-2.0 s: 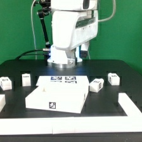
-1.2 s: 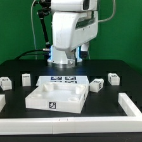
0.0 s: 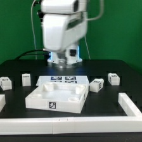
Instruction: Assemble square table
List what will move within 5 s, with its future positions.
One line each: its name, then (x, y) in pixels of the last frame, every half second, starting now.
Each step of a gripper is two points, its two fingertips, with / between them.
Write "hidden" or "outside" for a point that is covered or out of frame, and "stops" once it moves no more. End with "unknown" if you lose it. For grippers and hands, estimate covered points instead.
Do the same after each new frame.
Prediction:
white square tabletop: (59, 97) (59, 97) (59, 97) (59, 97) (58, 97) (57, 98) (57, 99) (59, 99) (63, 99) (88, 102) (92, 102)
gripper: (65, 64)/(73, 57) (57, 70)/(62, 61) (58, 73)/(63, 66) (59, 79)/(65, 74) (60, 80)/(66, 76) (64, 91)/(70, 86) (66, 90)/(68, 88) (67, 89)/(67, 89) (67, 89)/(67, 89) (92, 93)/(92, 92) (90, 93)/(90, 93)

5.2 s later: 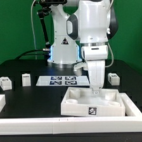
white square tabletop: (93, 103) (96, 105) stops
gripper: (96, 94)/(96, 93) (96, 97)/(96, 97) (96, 97)/(96, 96) (96, 101)/(95, 93) (96, 102)/(95, 93) (99, 90)/(100, 83) (113, 77)/(123, 73) (111, 76)/(127, 74) (112, 74)/(129, 73) (112, 77)/(129, 76) (109, 76)/(126, 76)

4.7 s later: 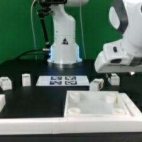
white table leg: (114, 79) (114, 79) (114, 79) (114, 79) (115, 78) (114, 74) (111, 61) (113, 54) (115, 53) (122, 52) (122, 62)
gripper: (111, 77)/(128, 76) (110, 78)/(127, 78) (110, 79)/(126, 79) (111, 79)/(121, 80) (113, 79)/(120, 80) (111, 72)/(118, 72) (107, 64)/(115, 63) (111, 58)/(120, 57) (111, 52)/(120, 51) (115, 48)/(126, 47) (118, 49)/(130, 47)

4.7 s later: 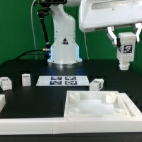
white table leg: (126, 50) (120, 70) (117, 84) (120, 90) (122, 95) (123, 99) (124, 99) stops
gripper: (120, 46)/(132, 44) (115, 58)/(126, 57) (112, 81)/(123, 80) (114, 87)/(125, 85) (116, 92)/(127, 91) (117, 95)/(128, 93) (114, 96)/(133, 93) (111, 96)/(136, 93) (110, 94)/(136, 91) (114, 97)/(139, 93) (114, 96)/(138, 92)

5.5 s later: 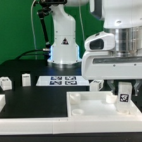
gripper: (118, 95)/(131, 94) (120, 94)/(130, 97) (120, 94)/(130, 98) (113, 94)/(140, 96) (111, 97)/(137, 94) (118, 97)/(130, 96) (115, 96)/(126, 98) (116, 95)/(121, 98) (117, 93)/(125, 97) (112, 92)/(136, 96) (116, 96)/(136, 95)

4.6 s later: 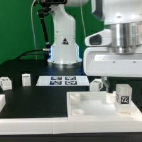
gripper: (112, 92)/(138, 95) (119, 96)/(133, 95) (118, 95)/(130, 97) (124, 95)/(128, 99) (120, 94)/(141, 100) (113, 98)/(140, 98) (117, 98)/(134, 99) (118, 98)/(129, 100) (122, 97)/(126, 101) (116, 96)/(135, 102) (111, 97)/(138, 99)

